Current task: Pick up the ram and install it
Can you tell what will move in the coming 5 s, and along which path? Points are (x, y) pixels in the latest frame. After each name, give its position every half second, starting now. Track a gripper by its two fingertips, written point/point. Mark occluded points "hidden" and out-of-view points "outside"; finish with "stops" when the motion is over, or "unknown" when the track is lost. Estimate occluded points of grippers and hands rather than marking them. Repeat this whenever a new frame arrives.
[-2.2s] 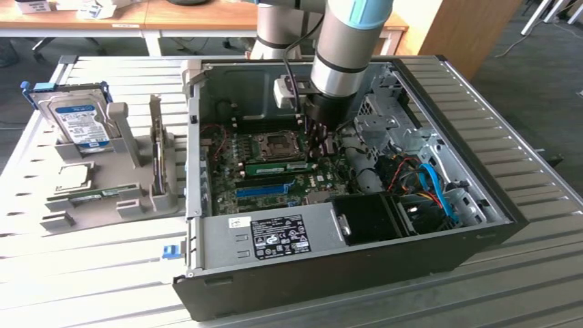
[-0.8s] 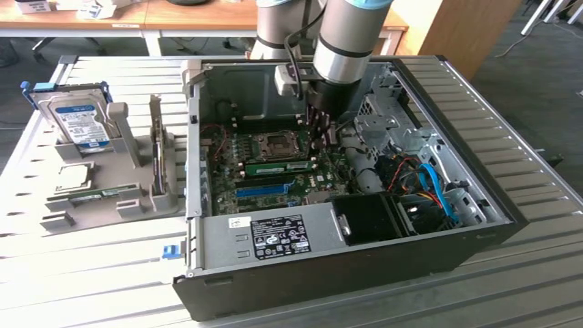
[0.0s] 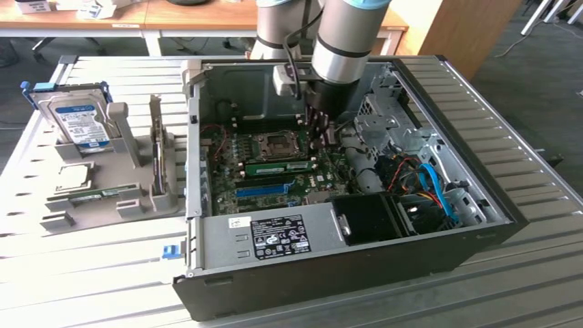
black robot gripper: (319, 149)/(318, 144) (312, 150)/(311, 145) (304, 150)/(303, 146) (294, 151)/(293, 147) (286, 152)/(285, 148) (283, 153)/(282, 148) (280, 154)/(279, 149) (276, 154)/(275, 150) (273, 155)/(272, 150) stops

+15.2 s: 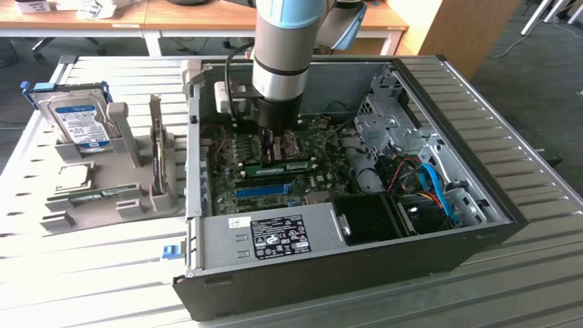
black robot gripper: (272, 165)/(271, 160) (273, 162)/(272, 157) (273, 158)/(272, 154) (273, 155)/(272, 150) (273, 152)/(272, 147) (274, 146)/(273, 141) (274, 139)/(274, 134) (275, 133)/(274, 128) (275, 128)/(274, 124) (276, 124)/(275, 119) (277, 120)/(276, 115)

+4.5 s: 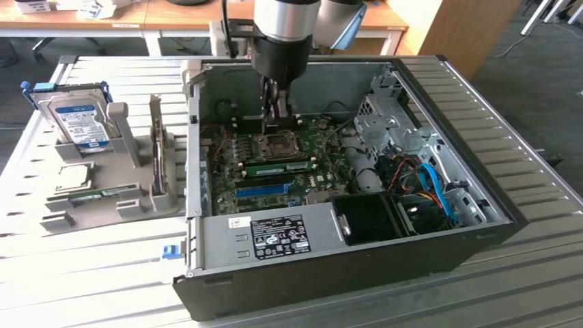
black robot gripper: (276, 124)/(275, 119) (277, 120)/(276, 115) (278, 117)/(277, 113) (281, 116)/(281, 112) (285, 115)/(284, 111) (288, 115)/(287, 110) (292, 114)/(291, 109) (296, 114)/(295, 109) stops

